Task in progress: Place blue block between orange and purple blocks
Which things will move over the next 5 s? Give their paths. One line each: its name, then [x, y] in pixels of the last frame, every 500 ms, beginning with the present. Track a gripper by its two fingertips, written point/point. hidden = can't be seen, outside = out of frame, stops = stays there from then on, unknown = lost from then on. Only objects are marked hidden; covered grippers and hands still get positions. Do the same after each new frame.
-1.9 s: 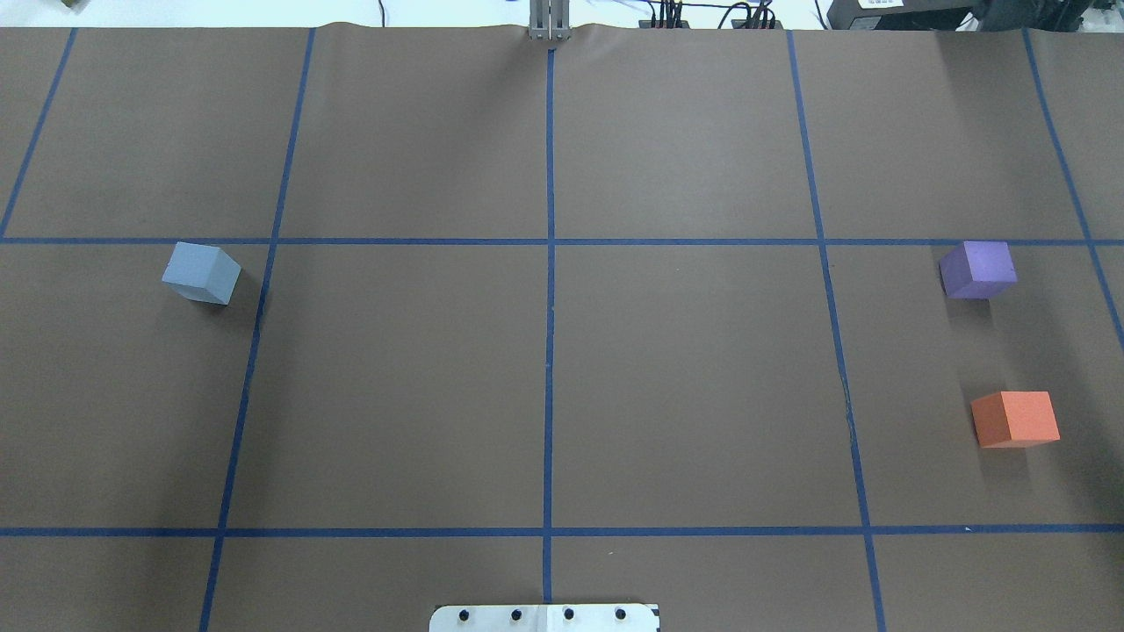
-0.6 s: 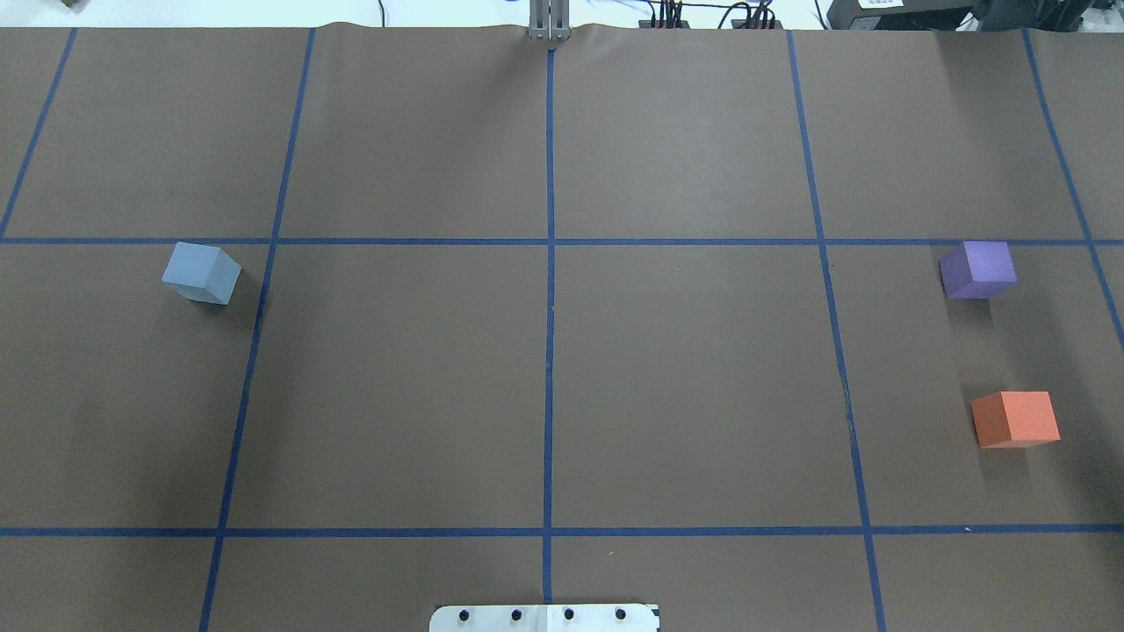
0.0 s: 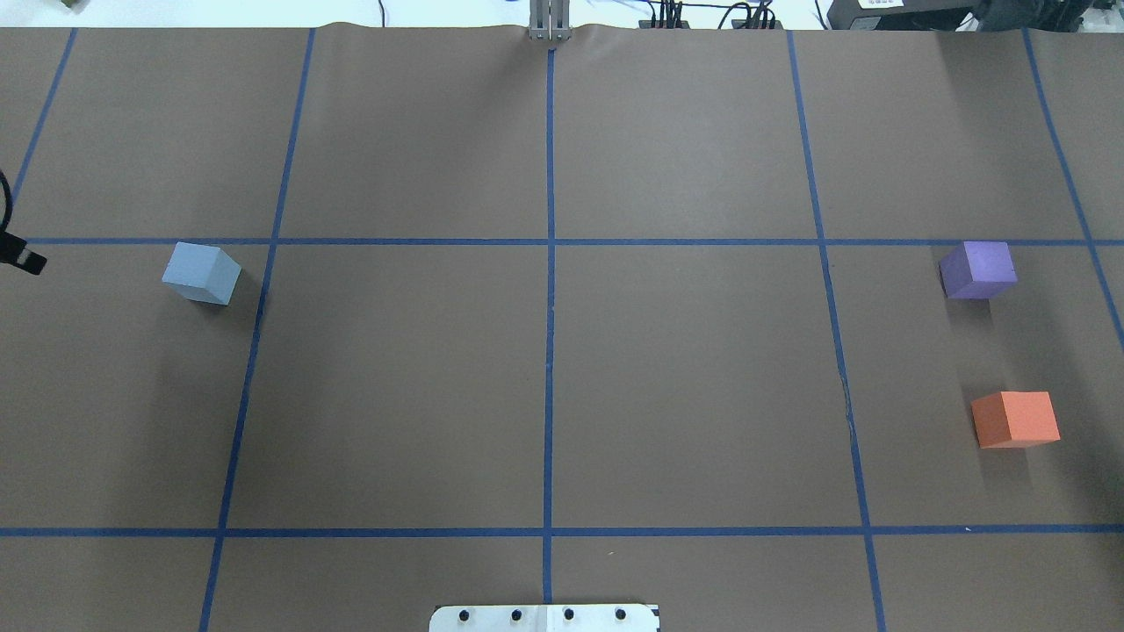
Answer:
light blue block: [202, 274] [202, 274] [202, 274] [202, 274] [231, 262] [323, 264] [460, 295] [542, 332] [551, 334] stops
robot's left gripper: outside/[45, 265] [130, 273]/[190, 286] [163, 277]/[221, 289] [180, 260]/[234, 273] [211, 254]/[245, 260] [348, 260]/[384, 258] [473, 308]/[511, 303] [528, 331]/[569, 328] [506, 309]/[574, 307] [315, 246]/[385, 252] [1, 181]/[67, 200]
robot's right gripper: outside outside outside outside outside outside outside outside outside [1118, 242]/outside [903, 225]/[967, 214]

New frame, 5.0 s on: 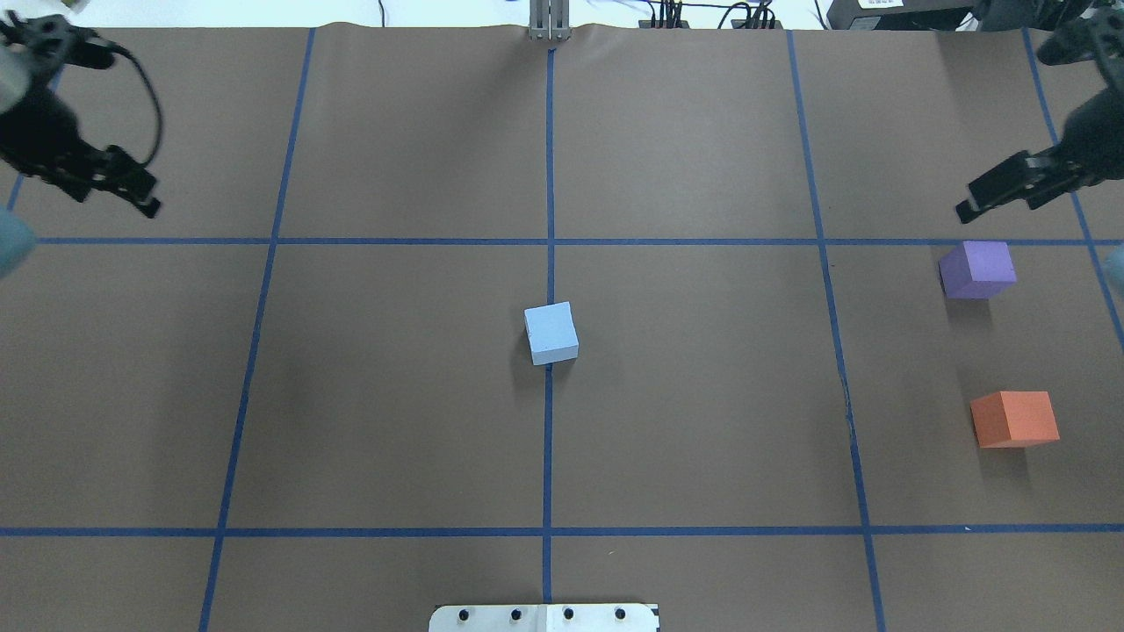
light blue block: [551, 334] [551, 334] [551, 334] [551, 334] [551, 334] [564, 331] [654, 328] [826, 323] [998, 318] [1009, 328] [1018, 337]
robot's left gripper: [25, 185]/[91, 203] outside outside outside outside outside outside outside stops
robot's right gripper: [919, 223]/[983, 211] [687, 285]/[757, 273] [547, 309]/[616, 294] [509, 329]/[574, 314] [518, 336]/[580, 321] [531, 332]/[570, 325] [639, 287]/[681, 285] [824, 276]/[865, 273] [967, 313]/[1008, 314] [992, 331]/[1030, 332] [989, 332]/[1025, 333]

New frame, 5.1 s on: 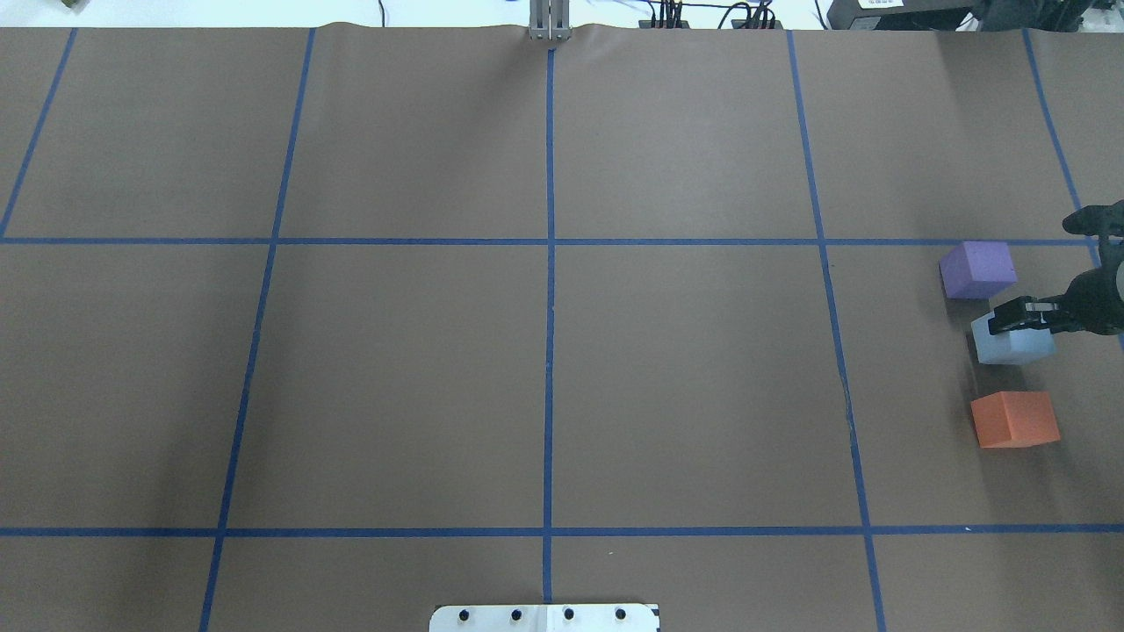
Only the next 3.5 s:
robot's right gripper: [985, 330]/[1027, 331] [981, 310]/[1042, 311] [1085, 284]/outside outside outside stops

